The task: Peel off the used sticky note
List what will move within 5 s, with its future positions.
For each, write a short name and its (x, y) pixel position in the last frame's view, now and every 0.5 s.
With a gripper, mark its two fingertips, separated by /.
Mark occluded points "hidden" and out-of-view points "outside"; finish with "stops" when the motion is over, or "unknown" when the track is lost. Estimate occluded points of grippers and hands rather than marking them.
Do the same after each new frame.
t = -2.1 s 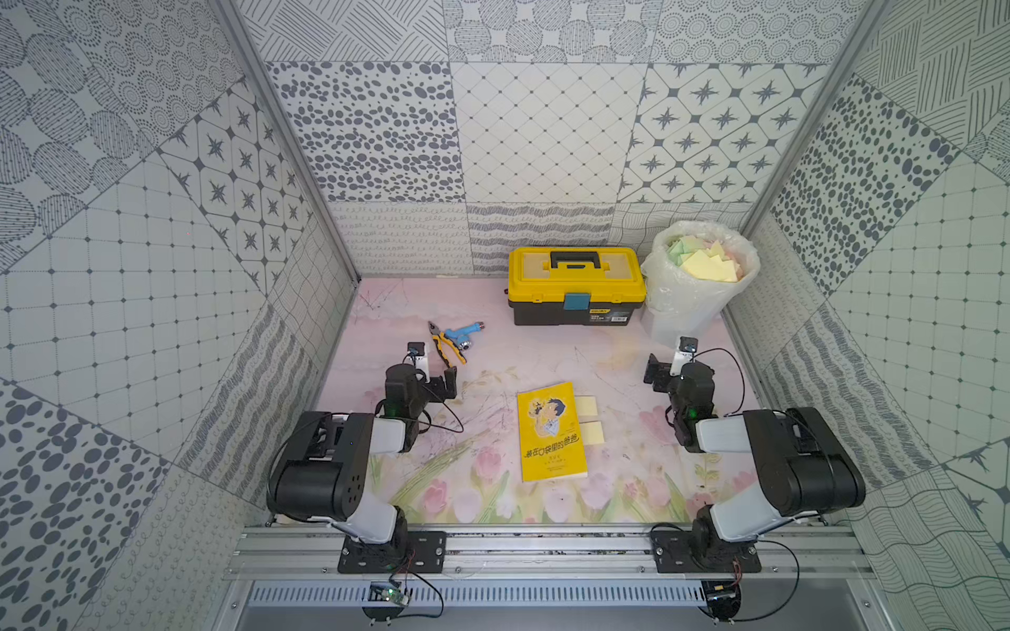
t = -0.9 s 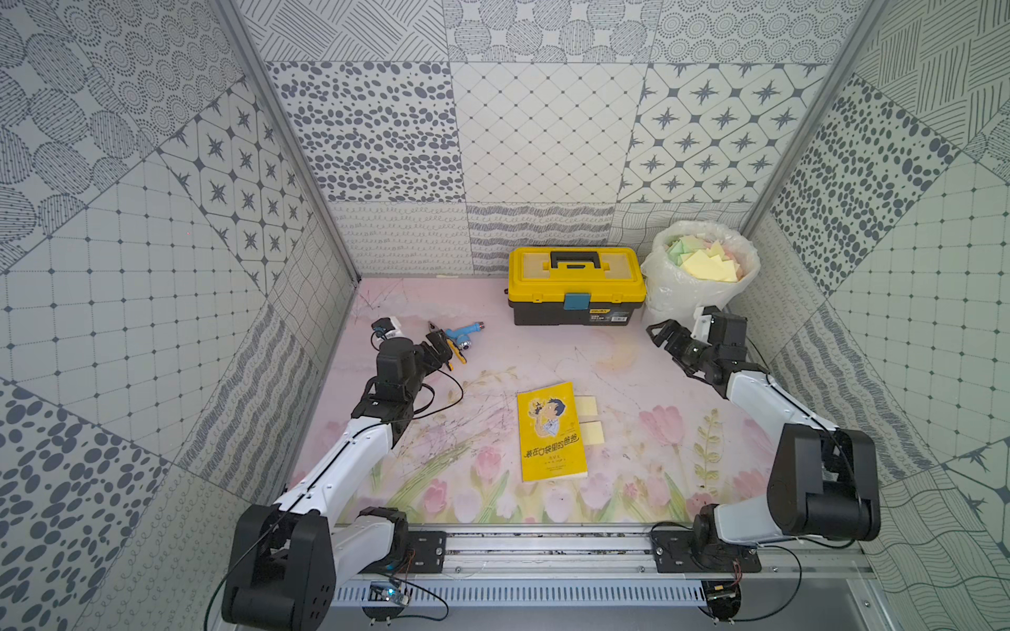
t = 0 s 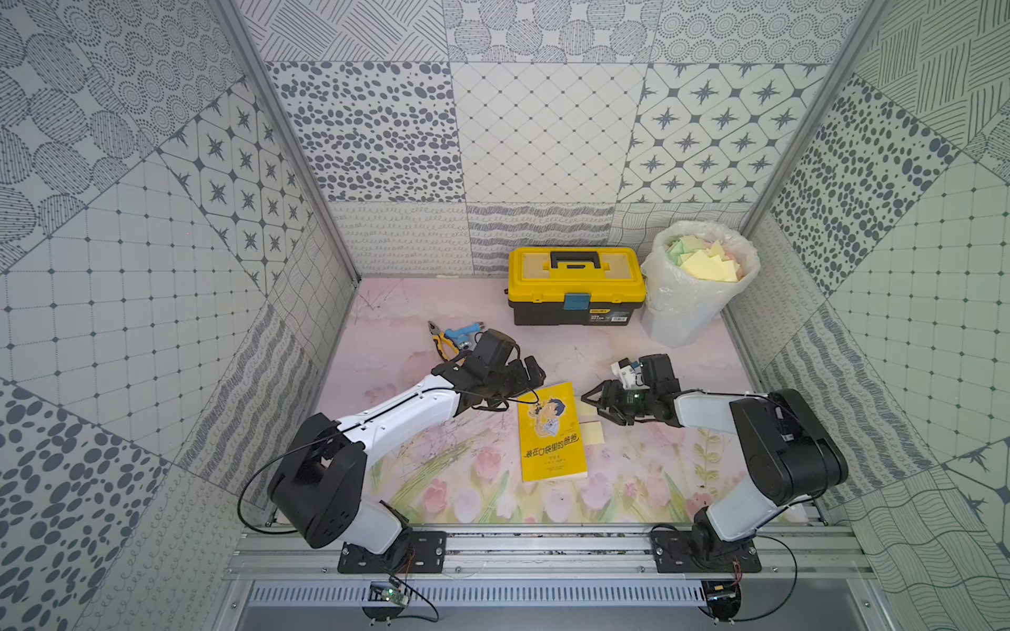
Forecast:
yellow book: (551, 431) (551, 431) (550, 432) (546, 435) (544, 434) (543, 434) (543, 434) (543, 434) (543, 436) (543, 437) (526, 437)
robot's left gripper: (511, 391)/(544, 375) (524, 389)/(558, 375) (533, 379)/(567, 367) (531, 380)/(566, 370) (526, 385)/(559, 372) (528, 386)/(553, 375) (532, 386)/(545, 381) (532, 386)/(543, 382) (536, 384)/(536, 384) (516, 385)/(516, 385) (480, 396)/(481, 396)
robot's right gripper: (582, 399)/(593, 410) (581, 400)/(584, 404) (574, 400)/(574, 401) (562, 400)/(562, 401) (553, 397)/(553, 397) (542, 395)/(543, 395) (541, 396)/(542, 396) (549, 394)/(549, 395) (557, 397)/(557, 397) (560, 401)/(568, 408) (557, 412)/(568, 417)

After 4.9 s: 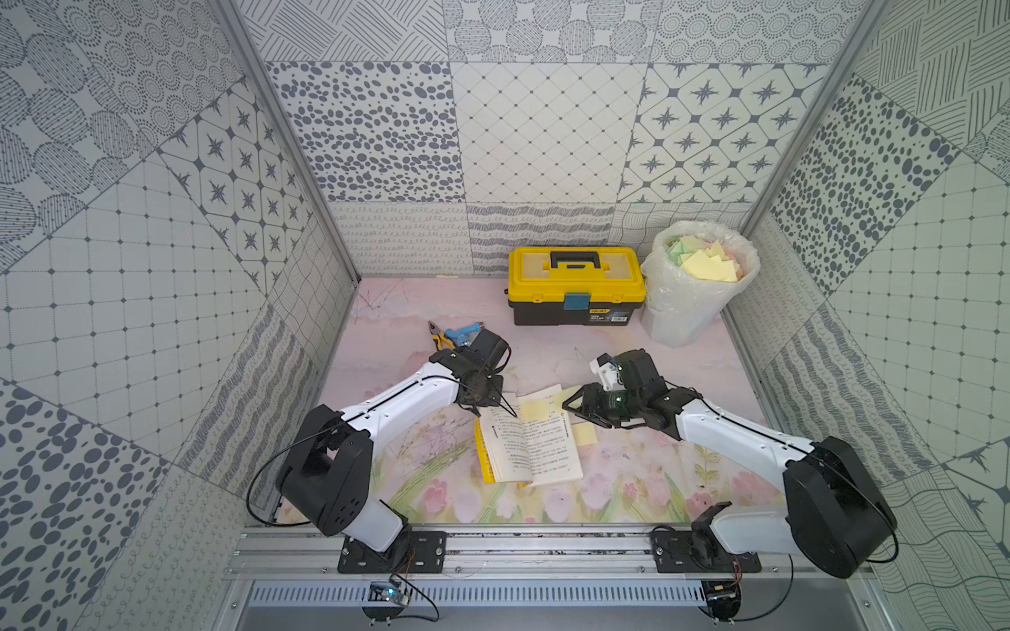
yellow book: (529, 437) (517, 437) stops
pale yellow sticky note: (537, 409) (525, 404) stops
robot's left gripper: (485, 395)/(486, 395) (471, 396)/(471, 396) (456, 392)/(472, 395) (468, 395)/(483, 392) (491, 405)/(498, 400) (508, 396)/(511, 393) (510, 393)/(511, 392) (504, 399)/(504, 399) (503, 401)/(503, 400) (513, 413)/(513, 413) (509, 421)/(509, 421)
robot's right gripper: (563, 406)/(575, 413) (518, 427)/(521, 428) (499, 434)/(499, 434) (494, 436)/(495, 436) (515, 429)/(519, 430) (528, 409)/(536, 413) (533, 404)/(544, 409) (533, 404)/(545, 410) (526, 406)/(536, 411) stops

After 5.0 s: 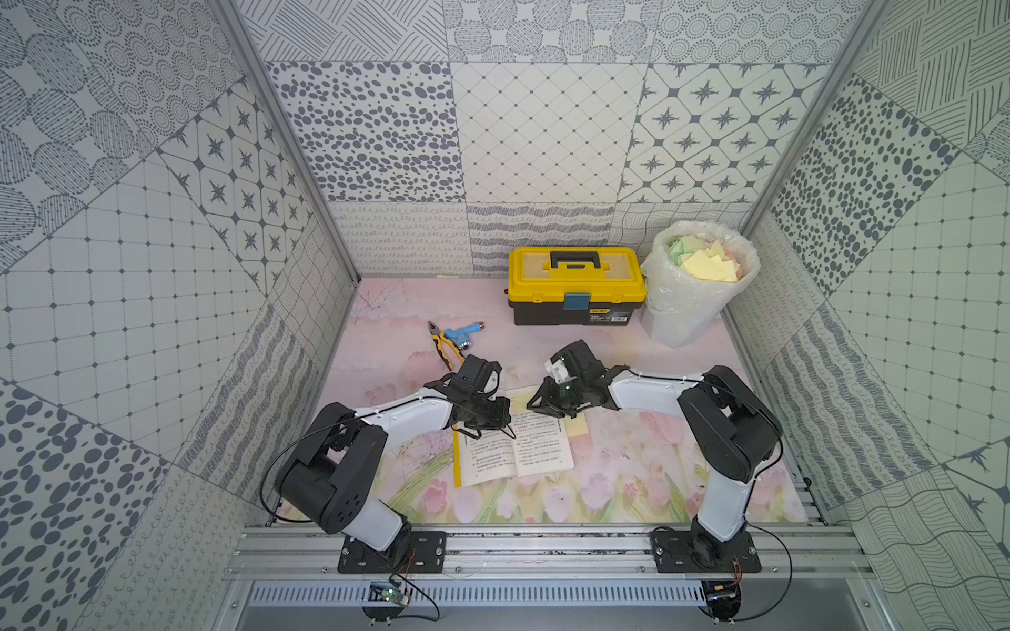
pale yellow sticky note: (524, 402) (526, 398) (522, 393) (529, 377) (571, 330) (640, 275) (697, 256) (710, 257) stops
robot's right gripper: (527, 407)/(532, 410) (526, 405)/(527, 406) (523, 398)/(524, 399) (531, 381)/(532, 381) (573, 336)/(574, 336) (645, 276)/(645, 276) (706, 253)/(706, 253) (710, 248)/(718, 264) (729, 250)/(747, 276) (670, 305)/(689, 328) (592, 373)/(613, 388)

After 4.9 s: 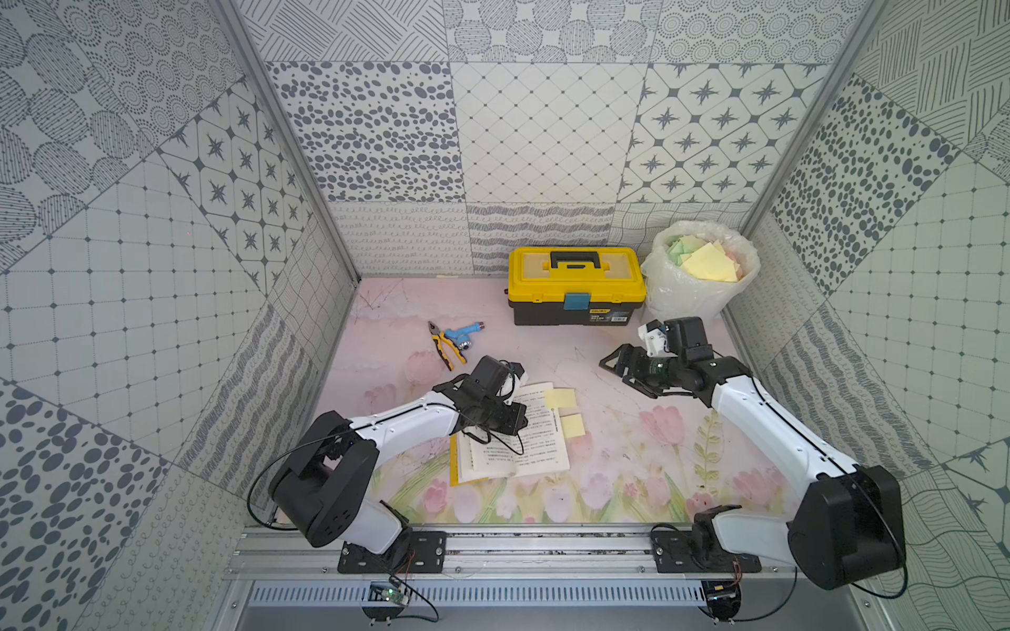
pale yellow sticky note: (560, 398) (560, 398) (560, 398) (559, 396) (558, 394) (558, 377) (584, 332) (657, 268) (709, 243) (709, 252) (711, 257)
robot's left gripper: (526, 424)/(526, 424) (532, 428)/(533, 428) (534, 428)/(535, 428) (536, 426)/(537, 426) (536, 425)/(536, 426) (536, 425)/(536, 425) (535, 424)/(537, 425) (537, 420)/(543, 421) stops
robot's right gripper: (601, 363)/(623, 379) (567, 399)/(585, 411) (565, 402)/(572, 409) (567, 402)/(567, 402) (563, 395)/(564, 396) (562, 380)/(562, 380) (583, 339)/(583, 339) (659, 273)/(659, 274) (710, 250)/(710, 250) (710, 252)/(715, 262) (728, 251)/(743, 272)

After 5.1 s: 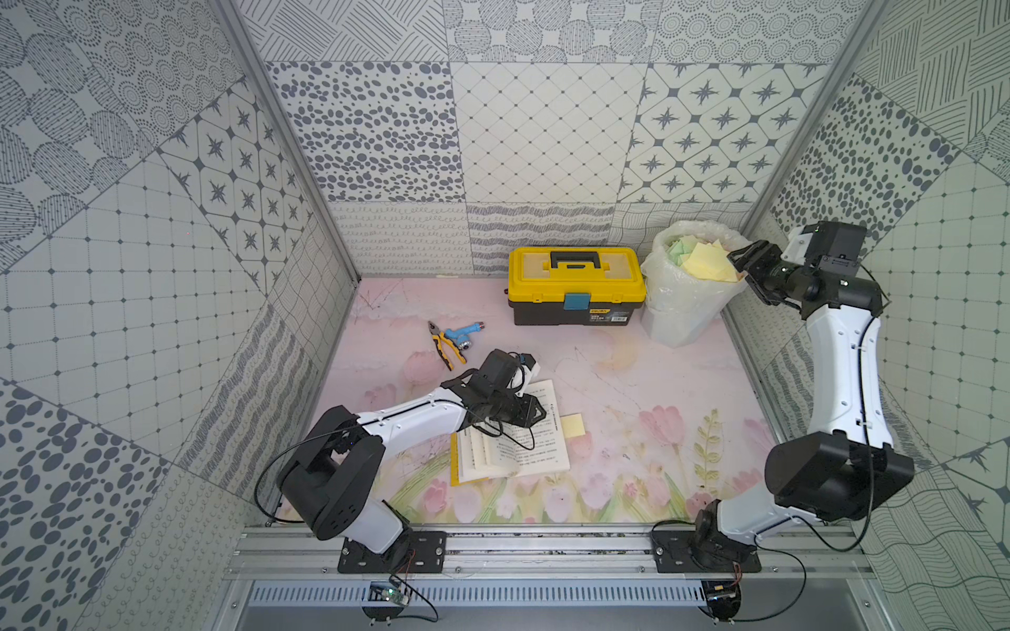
robot's left gripper: (537, 414)/(545, 416) (533, 418)/(543, 420) (528, 419)/(537, 419) (524, 417)/(533, 415) (527, 410)/(536, 408) (526, 397)/(537, 396) (526, 388)/(540, 385) (521, 390)/(530, 389) (515, 394)/(515, 394) (492, 397)/(493, 397) (473, 399)/(473, 399)
robot's right gripper: (729, 255)/(745, 276) (646, 327)/(664, 343) (589, 396)/(606, 408) (568, 421)/(582, 430) (564, 426)/(565, 426) (549, 422)/(549, 422) (538, 424)/(539, 424) (537, 425)/(538, 425) (544, 424)/(545, 424) (552, 419)/(561, 422) (551, 413)/(566, 416)

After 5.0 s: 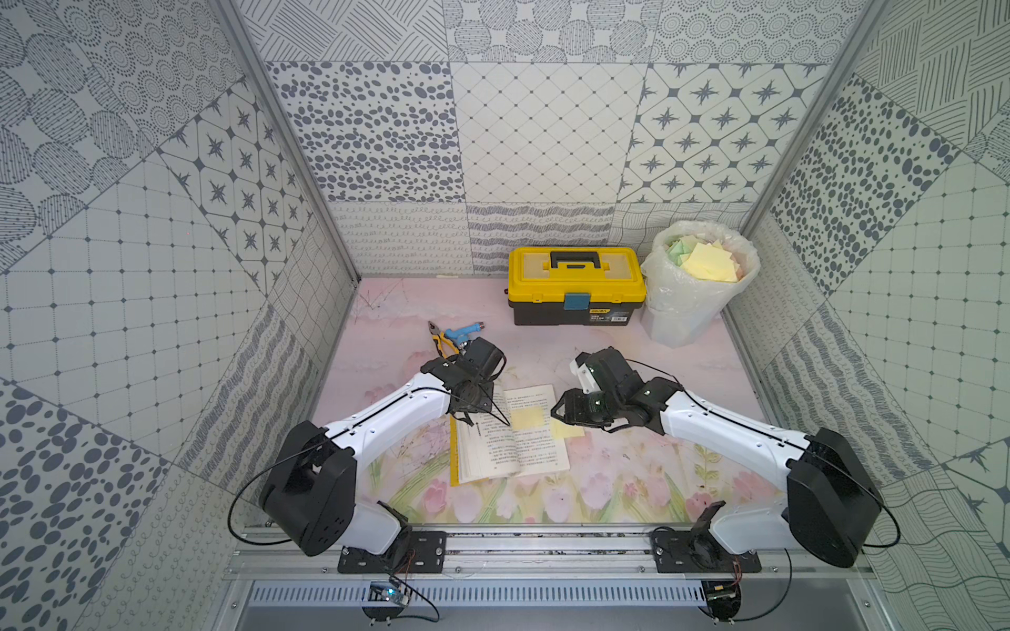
robot's left gripper: (473, 399)/(473, 399) (464, 404)/(464, 404) (457, 402)/(466, 404) (459, 401)/(474, 399) (486, 413)/(491, 411) (503, 409)/(507, 406) (503, 410)/(505, 409) (503, 425)/(504, 425) (492, 443)/(493, 443) (490, 445)/(490, 445) (507, 439)/(507, 439)
robot's right gripper: (551, 413)/(566, 416) (508, 430)/(514, 430) (492, 439)/(493, 439) (491, 438)/(492, 438) (502, 432)/(503, 432) (528, 421)/(531, 422) (533, 420)/(536, 422) (540, 416)/(545, 418) (517, 420)/(519, 420) (500, 428)/(500, 428) (498, 427)/(498, 427)

